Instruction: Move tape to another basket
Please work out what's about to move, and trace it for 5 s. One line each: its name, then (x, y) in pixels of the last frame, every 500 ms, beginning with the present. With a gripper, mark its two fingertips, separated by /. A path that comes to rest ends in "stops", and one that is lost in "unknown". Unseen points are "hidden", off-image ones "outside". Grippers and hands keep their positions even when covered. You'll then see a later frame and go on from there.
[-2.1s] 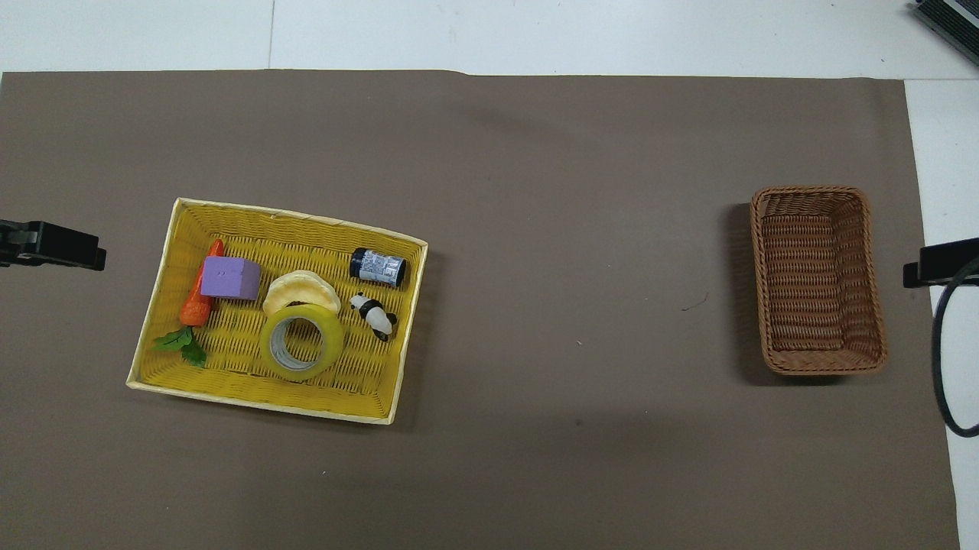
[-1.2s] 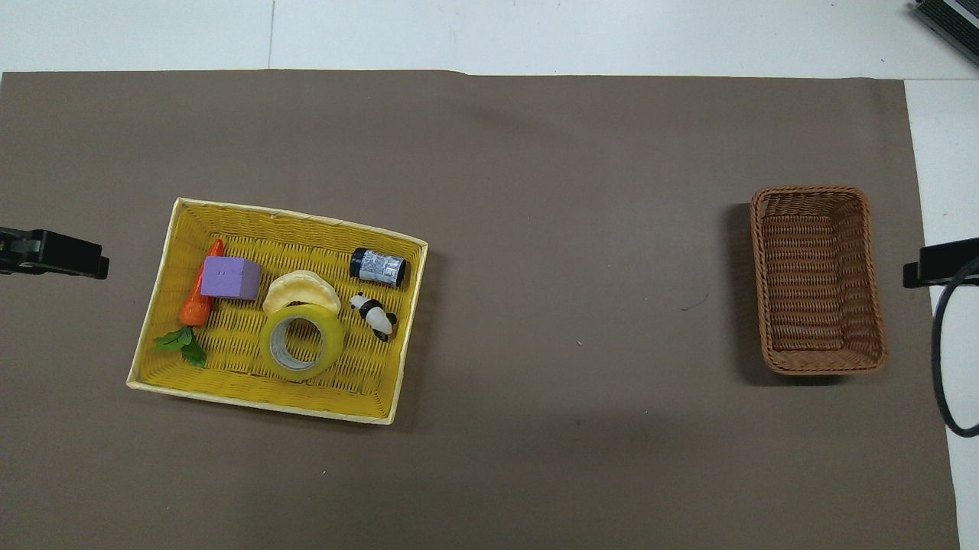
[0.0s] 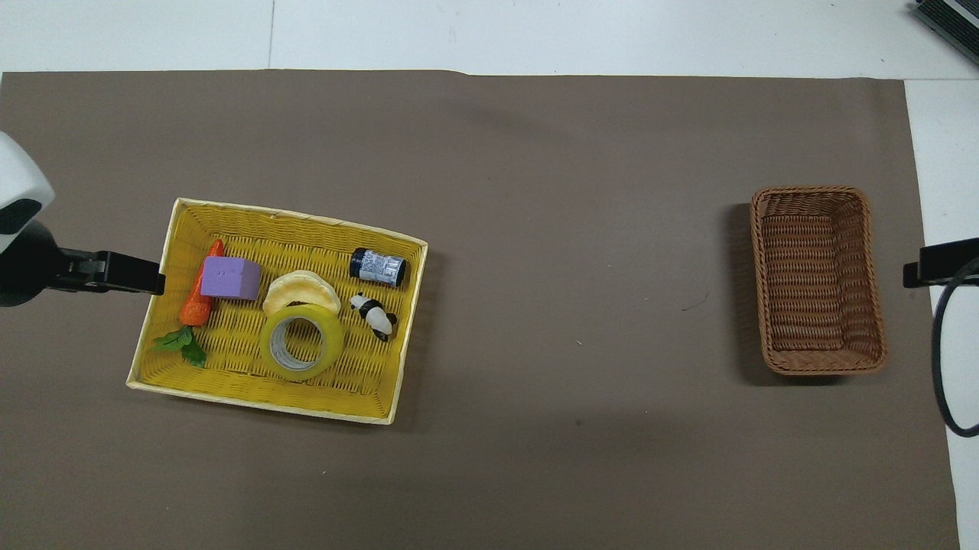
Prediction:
yellow tape roll: (301, 341) (301, 341) (301, 341) (301, 341) (289, 330) (270, 315) (220, 305) (349, 325) (475, 339) (571, 323) (622, 306)
robot's left gripper: (156, 283)/(74, 281) (203, 297)/(135, 290) (251, 325)/(190, 316) (293, 347)/(238, 337) (287, 348)/(274, 345) (248, 317)/(233, 317) (190, 311)/(171, 314) (323, 331)/(304, 333) (452, 343)/(433, 346) (538, 331)/(521, 335) (592, 311)/(575, 316)
robot's right gripper: outside/(911, 276) outside/(911, 276) outside/(911, 276) outside/(911, 276) outside/(911, 276) outside/(911, 276) outside/(911, 276) outside/(901, 284) (817, 272)/(743, 273) (723, 294)/(663, 291) (697, 310)/(646, 300)

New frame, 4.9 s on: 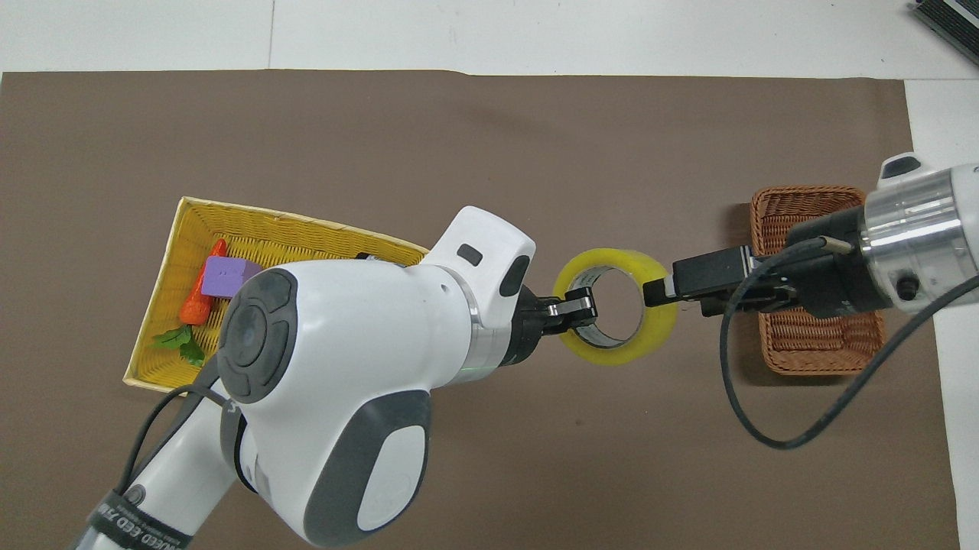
yellow tape roll: (615, 306) (651, 309) (662, 304) (689, 291) (789, 260) (839, 251) (843, 273) (831, 286) (812, 295) stops
robot's left gripper: (585, 312)/(568, 317) (623, 313)/(605, 317) (644, 298)/(594, 313) (527, 248)/(459, 278) (338, 221)/(270, 239) (144, 239)/(58, 240) (86, 258)/outside (87, 254)/outside (87, 254)/outside (95, 254)/(1, 255) (80, 251)/outside
robot's right gripper: (701, 305)/(650, 296) (680, 315)/(646, 306) (666, 312)/(655, 308) (678, 299)/(678, 299) (785, 256)/(785, 256) (833, 254)/(833, 254) (838, 276)/(838, 276) (825, 289)/(825, 289) (807, 297)/(807, 297) (819, 300)/(798, 295) (850, 279)/(812, 271)

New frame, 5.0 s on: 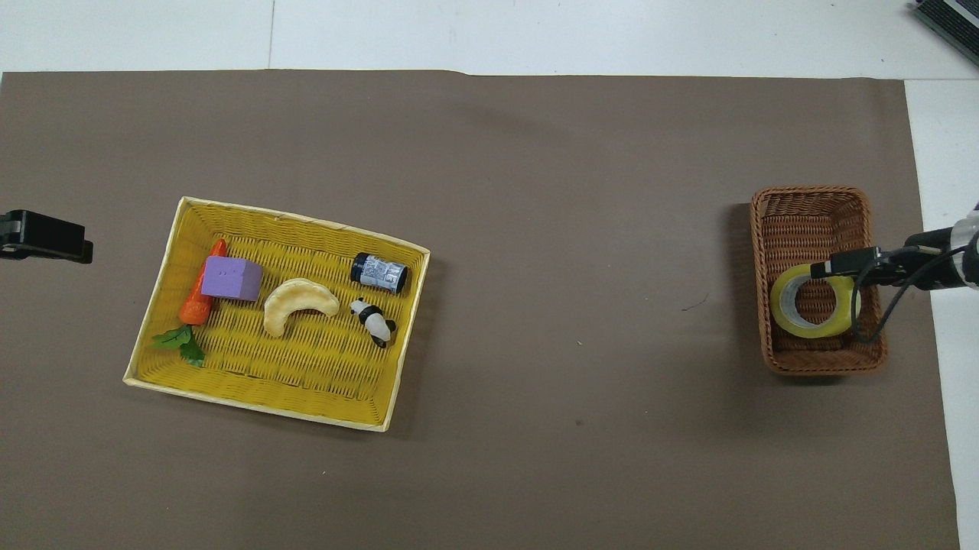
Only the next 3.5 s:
robot's right gripper: (849, 280)/(812, 272) (879, 265)/(835, 265) (889, 244)/(830, 249) (829, 272)/(762, 265) (879, 282)/(800, 267) outside/(901, 275) (977, 306)/(887, 289) (977, 309)/(889, 294)

